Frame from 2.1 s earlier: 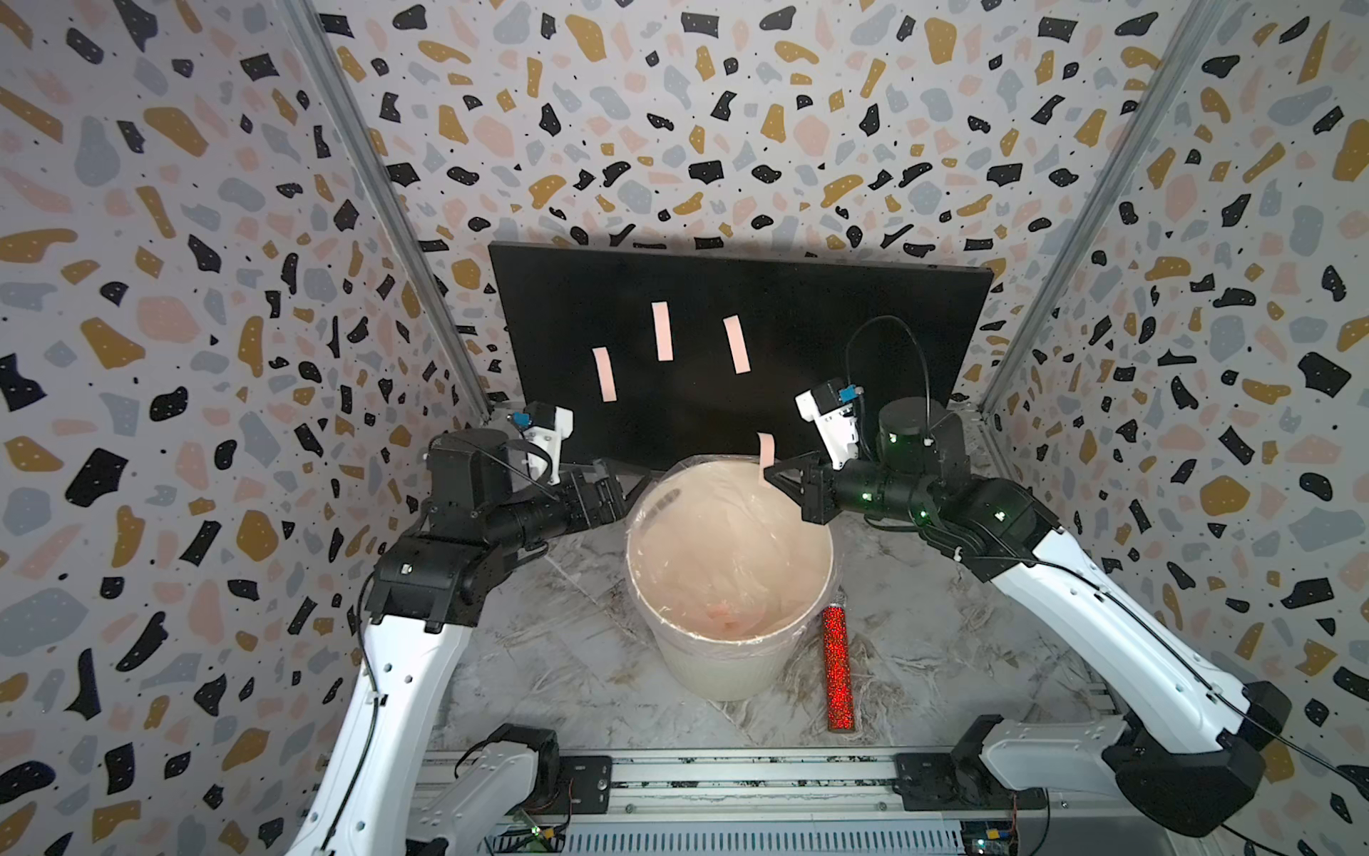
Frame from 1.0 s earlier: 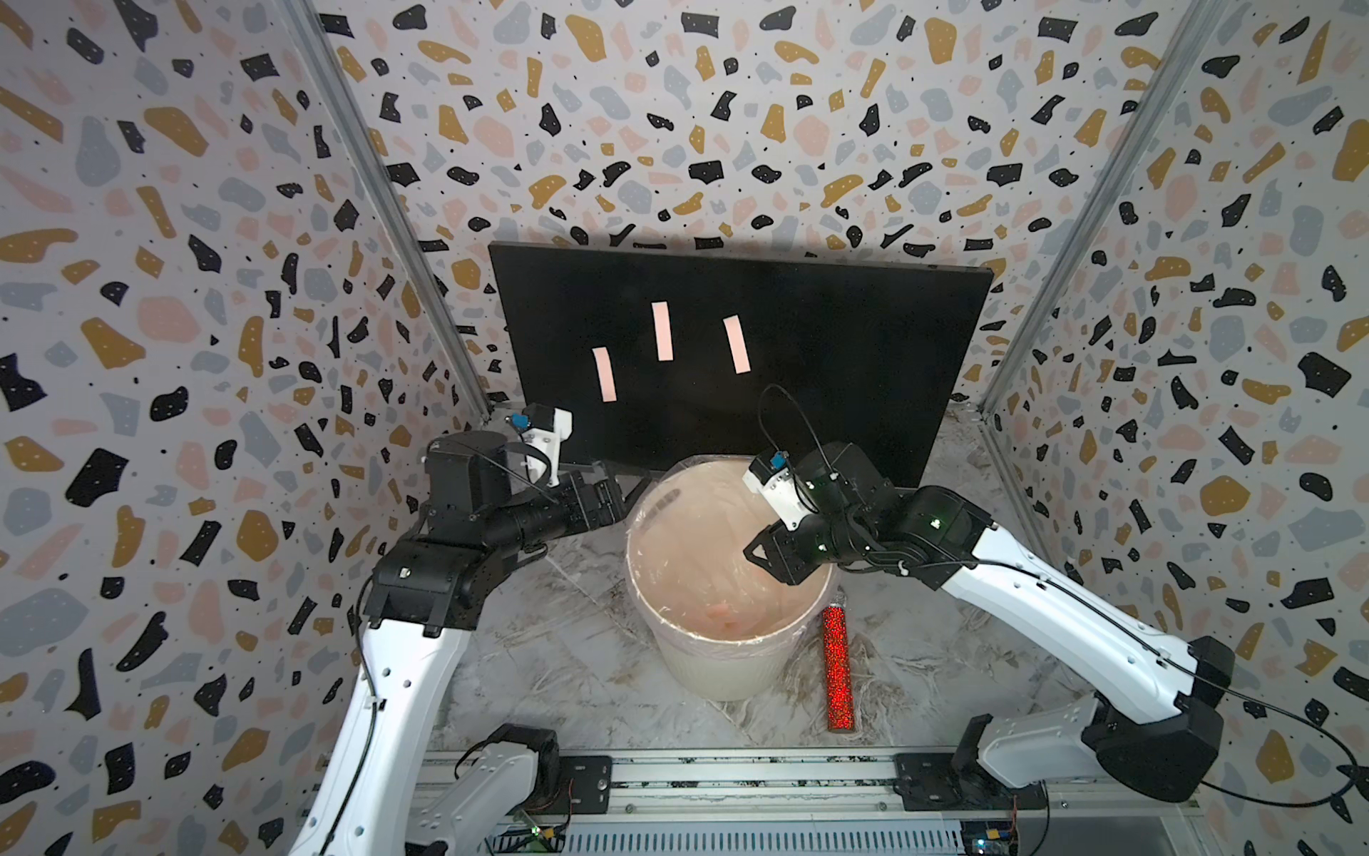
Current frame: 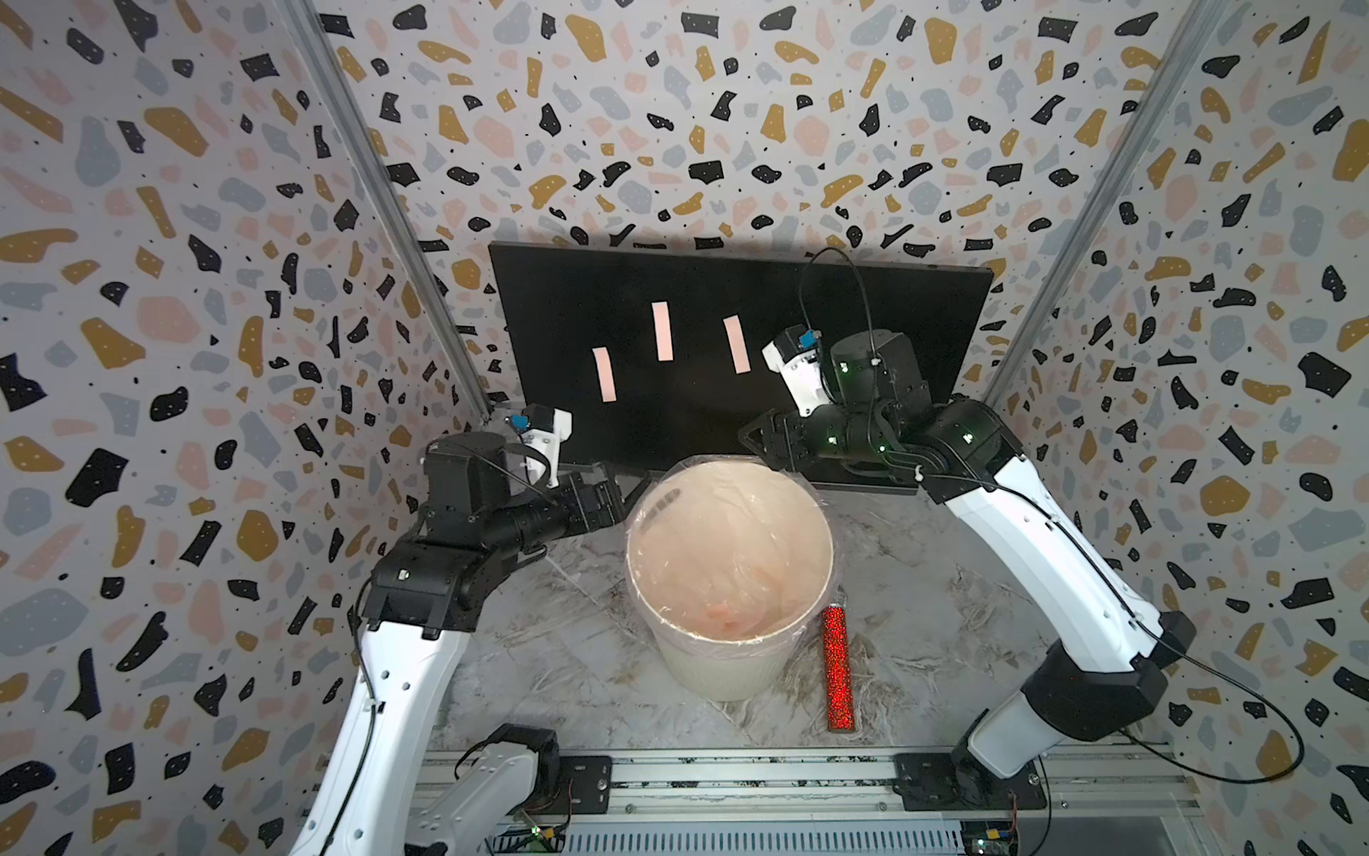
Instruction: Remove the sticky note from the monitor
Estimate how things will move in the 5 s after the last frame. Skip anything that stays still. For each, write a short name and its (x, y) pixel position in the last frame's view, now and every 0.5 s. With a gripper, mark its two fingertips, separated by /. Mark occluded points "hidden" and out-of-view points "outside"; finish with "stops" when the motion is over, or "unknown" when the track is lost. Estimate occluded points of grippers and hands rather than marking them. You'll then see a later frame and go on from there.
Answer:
pink sticky note: (736, 345) (736, 345) (736, 345) (736, 345) (736, 345) (735, 343) (734, 346) (735, 361) (744, 380) (740, 435) (736, 490)
robot's right gripper: (739, 435)/(769, 421) (732, 407)/(762, 399) (724, 398)/(755, 391) (720, 380)/(748, 373) (725, 369)/(741, 365) (733, 366)/(734, 366) (732, 368)/(733, 368) (737, 383)/(738, 382) (743, 405)/(744, 405) (737, 462)/(738, 462) (737, 533)/(738, 532)

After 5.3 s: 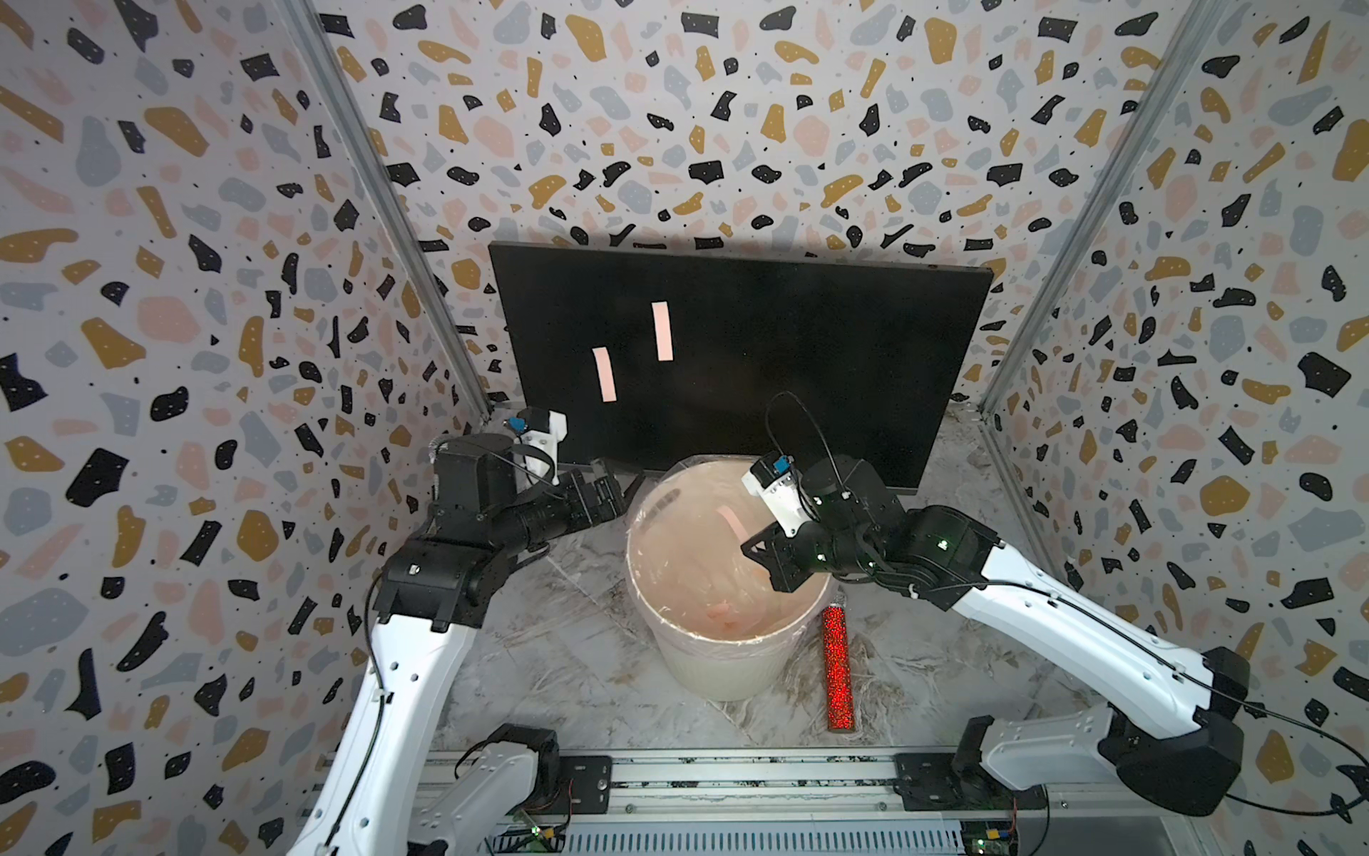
pink sticky note: (734, 526) (744, 606) stops
pink sticky note: (605, 374) (605, 374) (605, 374) (605, 374) (605, 374) (603, 373) (602, 374) (606, 385) (650, 430) (685, 489) (710, 567)
robot's left gripper: (600, 486)/(644, 470) (588, 455)/(627, 433) (590, 407)/(605, 382) (600, 398)/(608, 372) (606, 390)/(610, 366) (609, 377)/(610, 365) (609, 376)/(609, 376) (613, 389)/(613, 389) (657, 433)/(657, 433) (696, 495)/(696, 495) (712, 548)/(717, 549)
robot's right gripper: (744, 549)/(746, 547) (741, 559)/(759, 547) (742, 563)/(763, 547) (741, 562)/(763, 546) (740, 561)/(762, 545) (740, 561)/(762, 545) (743, 560)/(764, 543) (744, 559)/(766, 542) (757, 550)/(783, 531) (774, 542)/(806, 518) (786, 535)/(825, 508)

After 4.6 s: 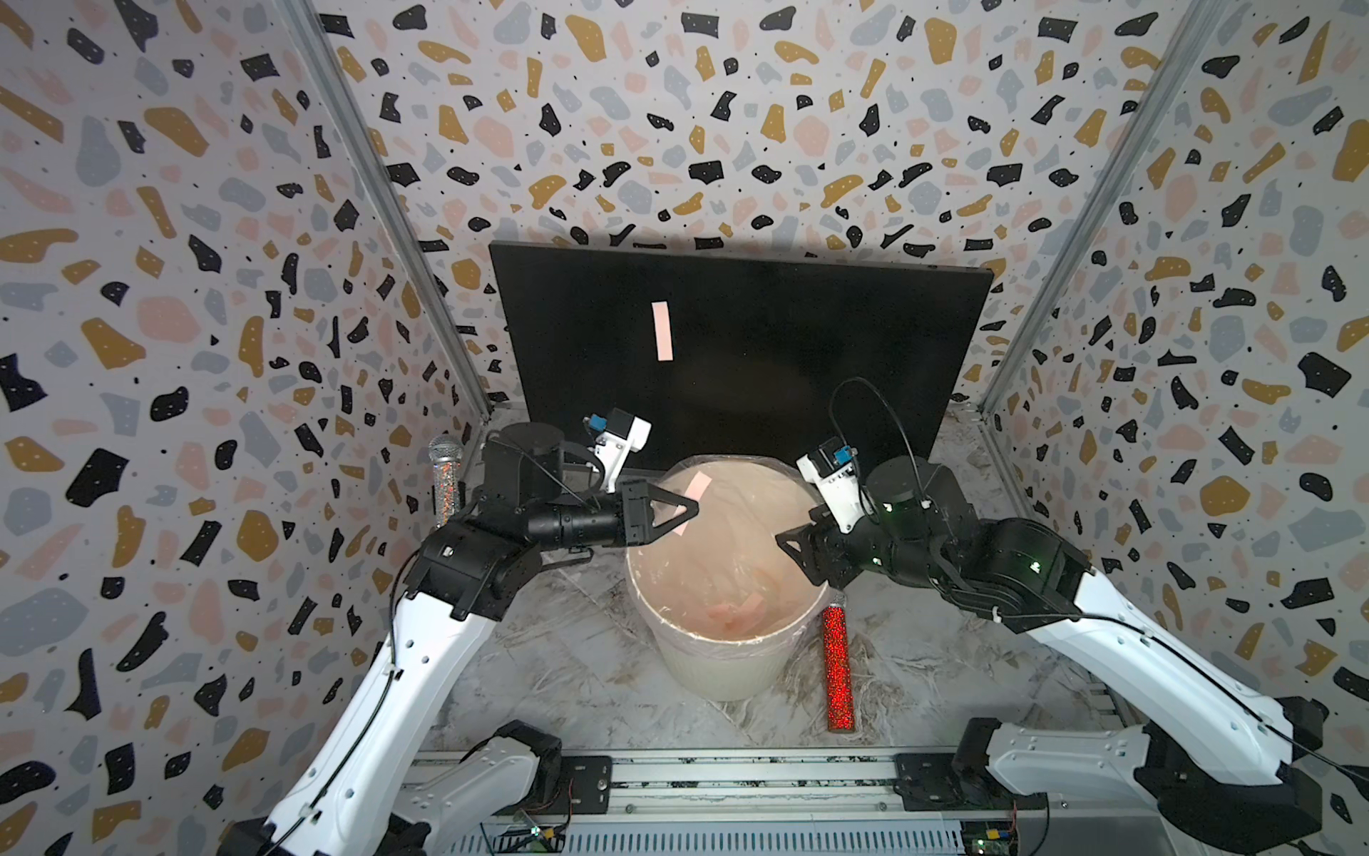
pink sticky note: (691, 501) (715, 583) (725, 616) stops
pink sticky note: (663, 330) (663, 330) (663, 330) (663, 330) (663, 330) (663, 330) (663, 330) (663, 329) (662, 328) (659, 334) (665, 368)
robot's left gripper: (700, 508)/(700, 508) (706, 551)/(723, 555) (689, 531)/(728, 541) (678, 461)/(722, 463) (650, 407)/(679, 388) (660, 373)/(675, 347) (668, 349)/(675, 328) (668, 338)/(671, 326) (668, 331)/(668, 330) (666, 341)/(666, 341) (673, 372)/(673, 372)
robot's right gripper: (777, 539)/(812, 515) (786, 535)/(825, 508) (791, 533)/(831, 505) (784, 539)/(837, 501) (787, 539)/(840, 500) stops

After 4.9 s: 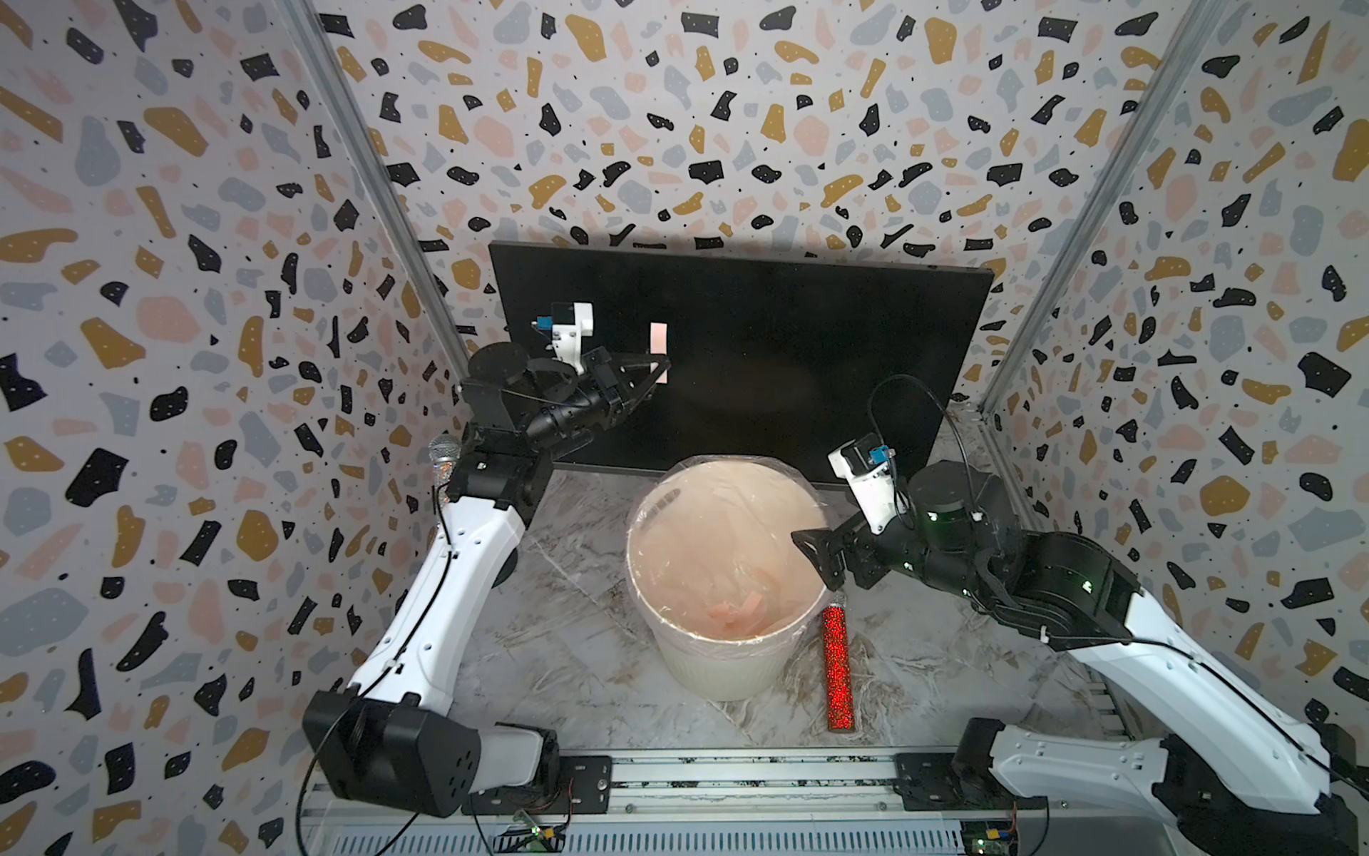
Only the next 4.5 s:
pink sticky note: (659, 353) (691, 429) (723, 505) (728, 581) (729, 612) stops
robot's left gripper: (668, 362)/(668, 362) (707, 430)/(707, 430) (729, 518)/(729, 518) (716, 552)/(732, 555) (693, 532)/(743, 544) (601, 461)/(668, 479) (530, 523)/(591, 516) (530, 514)/(586, 508) (540, 506)/(596, 509) (550, 525)/(603, 526)
robot's right gripper: (794, 535)/(848, 496) (795, 534)/(849, 496) (803, 535)/(858, 496) (803, 535)/(858, 497) (818, 530)/(876, 493) (894, 512)/(968, 492) (947, 535)/(1013, 546) (934, 542)/(991, 552) (920, 530)/(976, 537) (912, 529)/(968, 534)

